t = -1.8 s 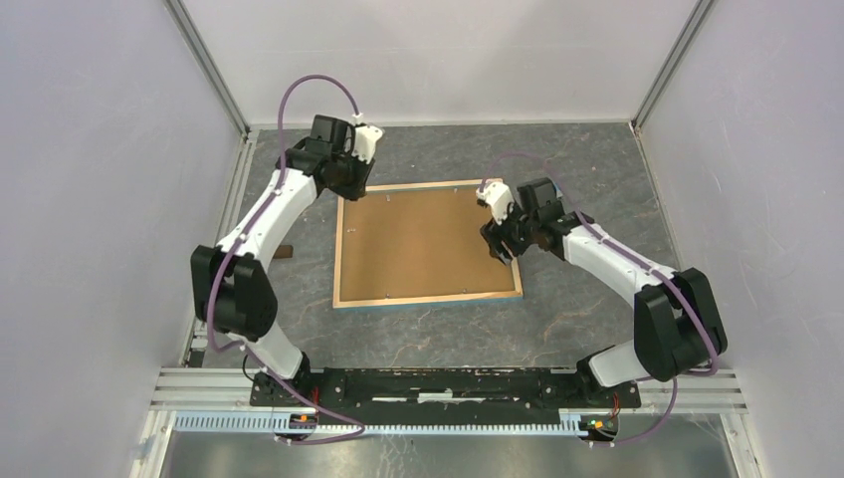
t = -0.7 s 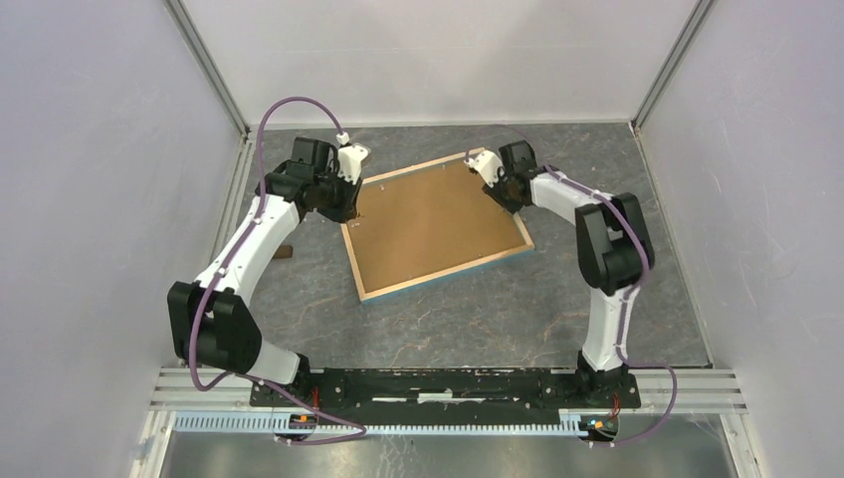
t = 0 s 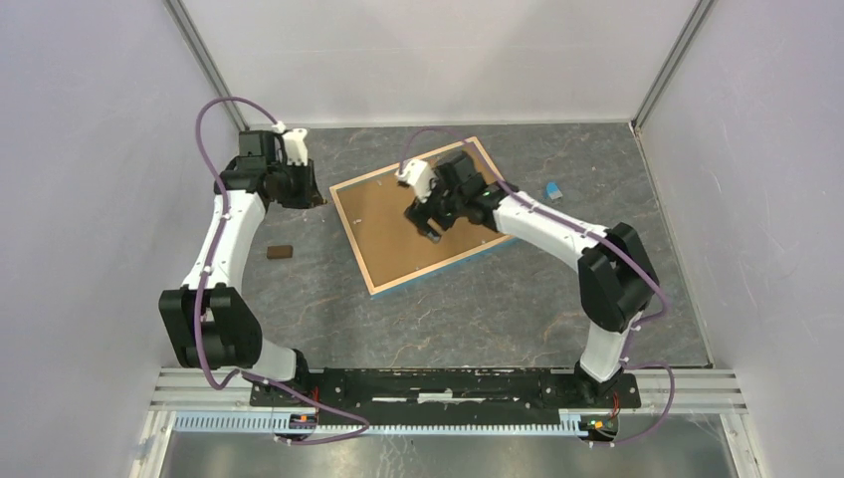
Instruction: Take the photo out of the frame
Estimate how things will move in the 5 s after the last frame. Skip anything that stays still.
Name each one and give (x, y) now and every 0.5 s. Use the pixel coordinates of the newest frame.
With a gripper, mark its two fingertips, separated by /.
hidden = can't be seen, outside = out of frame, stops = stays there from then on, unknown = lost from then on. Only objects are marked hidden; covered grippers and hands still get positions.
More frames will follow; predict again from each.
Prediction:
wooden picture frame: (427, 211) (427, 211) (427, 211) (416, 218) (405, 224) (407, 230) stops
small screwdriver: (320, 203) (300, 202) (299, 202) (309, 207) (319, 213) (340, 210) (347, 198) (350, 194) (351, 191) stops
robot's left gripper: (318, 200)/(324, 201) (296, 200)/(303, 200) (296, 200)/(302, 199) (297, 203)/(303, 203) (310, 209)/(316, 210) (335, 215)/(340, 217) (343, 189)/(348, 192) (346, 193)/(351, 195) (346, 190)/(351, 193) (348, 185)/(354, 188) (351, 184)/(356, 187)
robot's right gripper: (420, 231)/(435, 205) (355, 267)/(366, 241) (353, 269)/(363, 247) (380, 273)/(381, 271) (421, 297)/(421, 297) (439, 307)/(438, 305) stops

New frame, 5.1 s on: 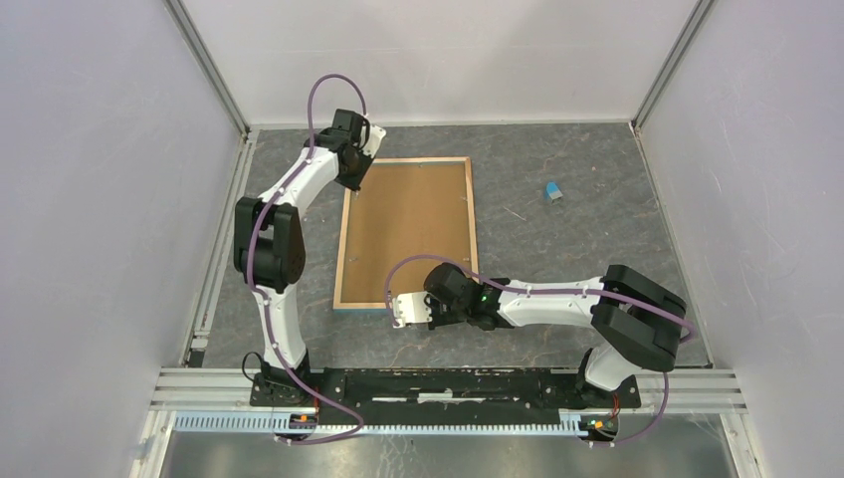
wooden picture frame: (407, 232) (407, 232) (407, 232) (428, 218) (429, 218) (429, 218) (429, 218) (432, 223) (437, 229) (441, 236) (448, 242)
small screwdriver: (356, 190) (360, 194) (357, 193) (343, 192) (324, 193) (310, 189) (306, 191) (306, 193) (306, 194) (306, 194) (320, 203)
robot's left gripper: (352, 185)/(357, 188) (357, 190)/(362, 193) (356, 186)/(361, 189) (341, 187)/(346, 189) (320, 187)/(325, 188) (303, 186)/(309, 186) (301, 191)/(307, 191) (298, 190)/(304, 189) (298, 190)/(304, 190) (299, 192)/(305, 191) (306, 199)/(312, 199)
robot's right gripper: (439, 309)/(439, 307) (439, 309)/(439, 307) (441, 305)/(441, 303) (490, 285)/(488, 271) (449, 260)/(455, 231) (381, 242)/(395, 220) (360, 239)/(377, 218) (362, 247)/(372, 234) (385, 262)/(390, 252) (410, 294)/(411, 284) (434, 309)/(433, 298)

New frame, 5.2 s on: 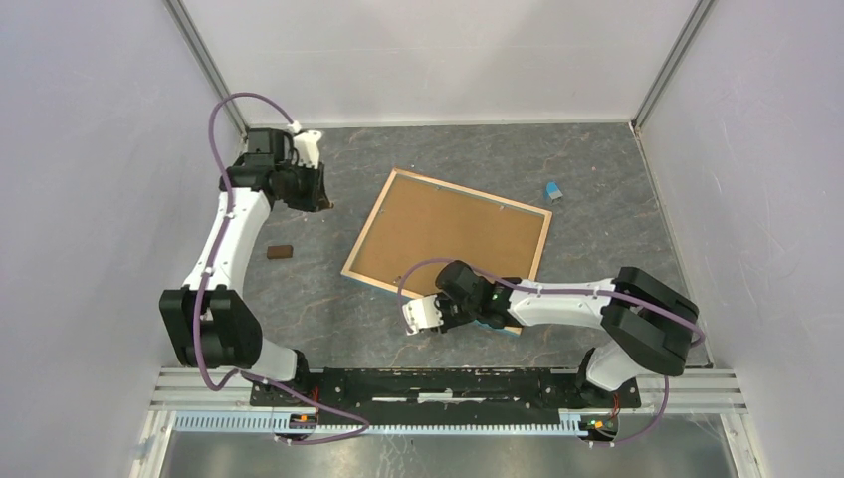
small screwdriver: (327, 207) (361, 220) (376, 214) (378, 210) (378, 212) stops
robot's left gripper: (324, 203)/(329, 205) (359, 218)/(365, 221) (374, 206)/(379, 209) (375, 203)/(380, 207) (374, 205)/(378, 209) stops

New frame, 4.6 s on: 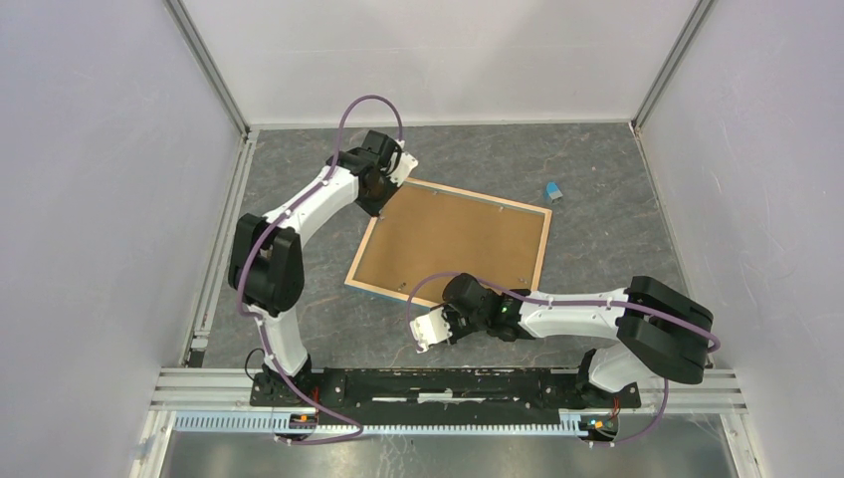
small screwdriver: (377, 215) (380, 218) (381, 219) (382, 221) (383, 221) (384, 220) (385, 219) (388, 218) (391, 216) (398, 214) (407, 228)
robot's left gripper: (371, 208)/(375, 212) (375, 211)/(379, 215) (373, 211)/(377, 216) (376, 213)/(380, 218) (376, 214)/(380, 219) (379, 214)/(383, 219) (381, 213)/(385, 217) (383, 213)/(387, 217) (389, 210)/(393, 214) (401, 211)/(405, 214) (403, 216)/(406, 220)
robot's right gripper: (453, 318)/(450, 307) (453, 318)/(450, 307) (453, 318)/(450, 307) (453, 318)/(450, 307) (453, 318)/(450, 307) (453, 318)/(450, 307) (453, 318)/(450, 307) (453, 318)/(450, 308) (453, 318)/(450, 308) (460, 319)/(454, 299) (444, 266)/(448, 228)

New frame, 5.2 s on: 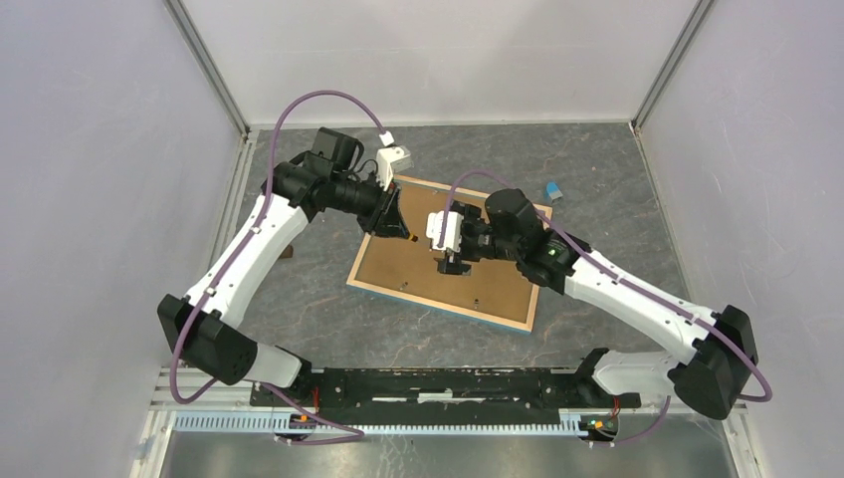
wooden picture frame: (454, 248) (454, 248) (454, 248) (454, 248) (454, 248) (454, 248) (454, 248) (454, 248) (454, 248) (423, 261) (424, 250)
small screwdriver: (411, 238) (411, 238) (410, 239) (410, 237) (410, 236) (398, 231) (338, 206) (334, 207) stops
robot's left gripper: (406, 231)/(409, 234) (412, 244)/(415, 247) (403, 234)/(413, 239) (406, 234)/(413, 236) (406, 232)/(411, 235) (405, 231)/(407, 232) (331, 202)/(334, 200) stops
robot's right gripper: (434, 257)/(439, 219) (421, 253)/(421, 251) (415, 249)/(415, 249) (411, 249)/(411, 249) (410, 246)/(410, 246) (409, 247)/(410, 243) (412, 280)/(415, 257) (414, 307)/(414, 288) (416, 301)/(416, 300) (408, 321)/(408, 321) (442, 310)/(441, 308)

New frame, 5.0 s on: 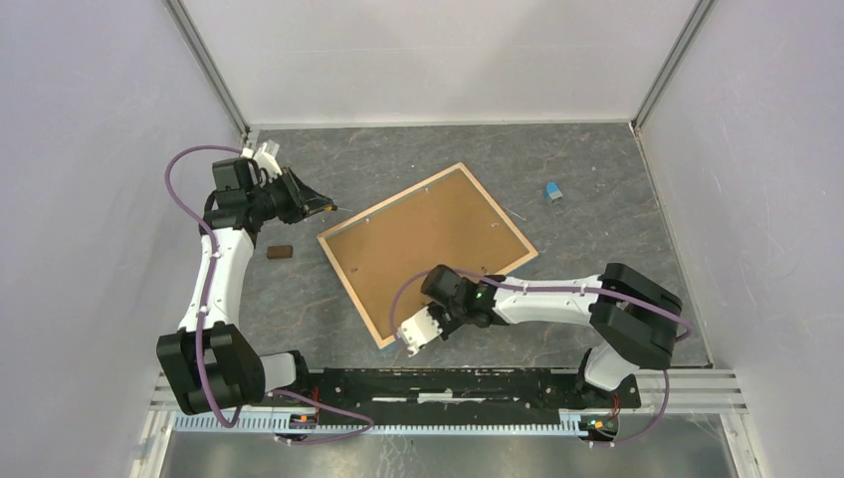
wooden picture frame: (425, 250) (426, 244) (426, 244) (421, 243) (407, 243) (409, 243) (411, 243) (421, 244) (439, 249) (446, 251) (446, 251)
small screwdriver: (331, 207) (333, 209) (334, 209) (334, 209) (334, 209) (334, 209) (334, 209) (333, 219) (352, 247) hidden hidden
robot's left gripper: (327, 204)/(331, 202) (328, 205)/(332, 203) (329, 205)/(332, 203) (330, 205)/(333, 203) (330, 205)/(333, 203) (330, 205)/(333, 203) (329, 205)/(332, 203) (327, 213)/(331, 212) (349, 243)/(354, 246) (373, 266)/(376, 271) (385, 274)/(387, 279)
robot's right gripper: (447, 308)/(443, 302) (481, 257)/(494, 225) (517, 253)/(547, 245) (506, 245)/(530, 244) (493, 207)/(502, 206) (480, 204)/(507, 192) (468, 257)/(494, 246) (477, 243)/(488, 239) (504, 231)/(511, 229) (501, 252)/(520, 243) (505, 254)/(513, 250)

